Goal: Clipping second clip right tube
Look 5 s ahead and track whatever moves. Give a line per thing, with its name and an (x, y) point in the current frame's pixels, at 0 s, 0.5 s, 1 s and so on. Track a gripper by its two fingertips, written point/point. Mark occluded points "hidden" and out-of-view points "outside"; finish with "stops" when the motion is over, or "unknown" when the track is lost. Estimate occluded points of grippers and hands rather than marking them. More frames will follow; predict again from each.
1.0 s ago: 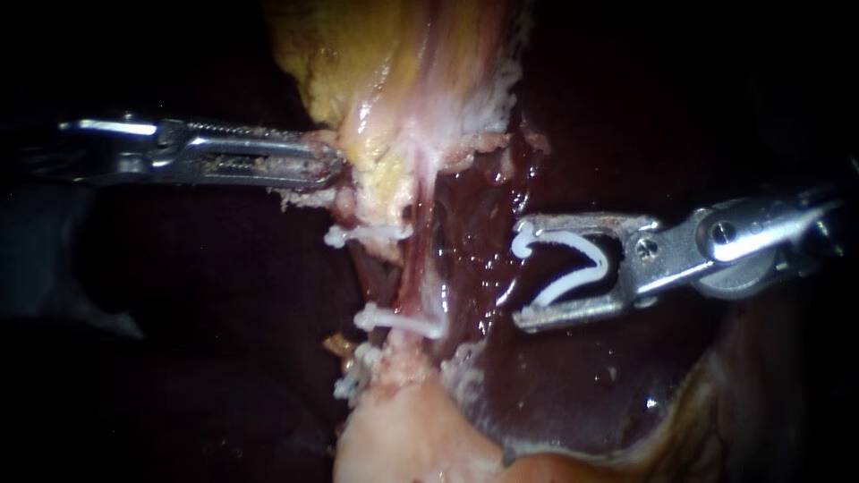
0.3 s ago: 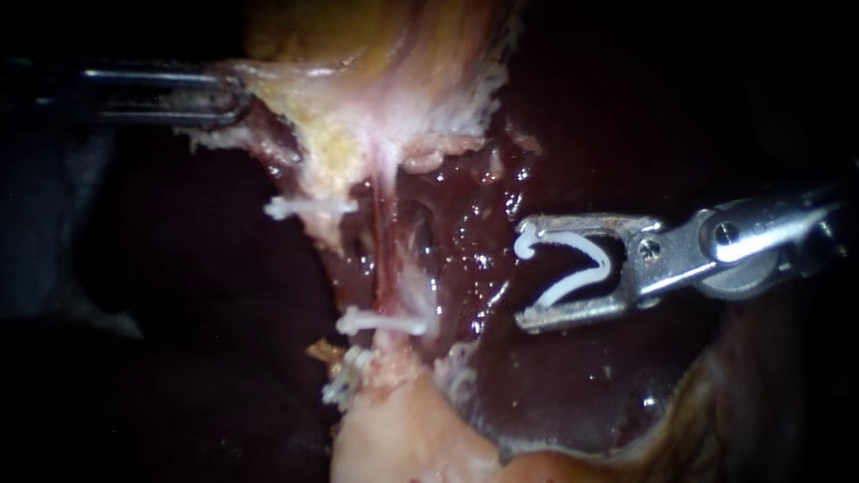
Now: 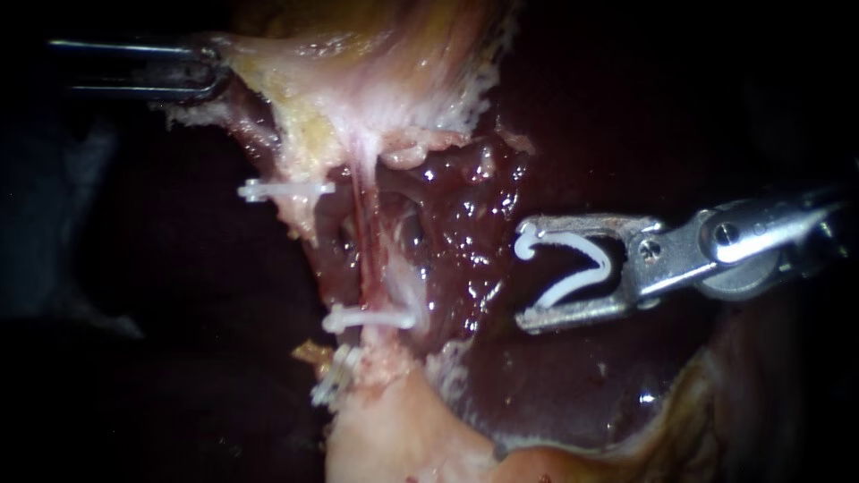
white surgical clip: (564, 267) (537, 271) (494, 278) (440, 286) (387, 295) (373, 314) (360, 332) (352, 345) (352, 350) stops
right gripper: (519, 225)/(518, 323) (493, 230)/(489, 327) (451, 240)/(445, 332) (401, 252)/(391, 339) (350, 264)/(337, 345) (333, 284)/(323, 365) (316, 304)/(310, 385) (305, 319)/(301, 399) (303, 327)/(300, 404) (299, 333)/(298, 404) (296, 341)/(294, 393)

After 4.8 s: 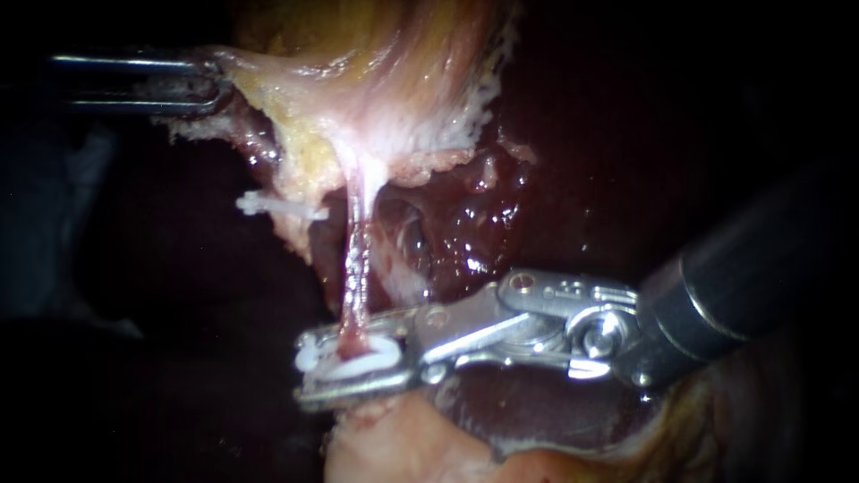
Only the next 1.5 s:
right gripper: (298, 338)/(295, 398) (293, 346)/(291, 384) (294, 349)/(294, 375) (295, 350)/(295, 370)

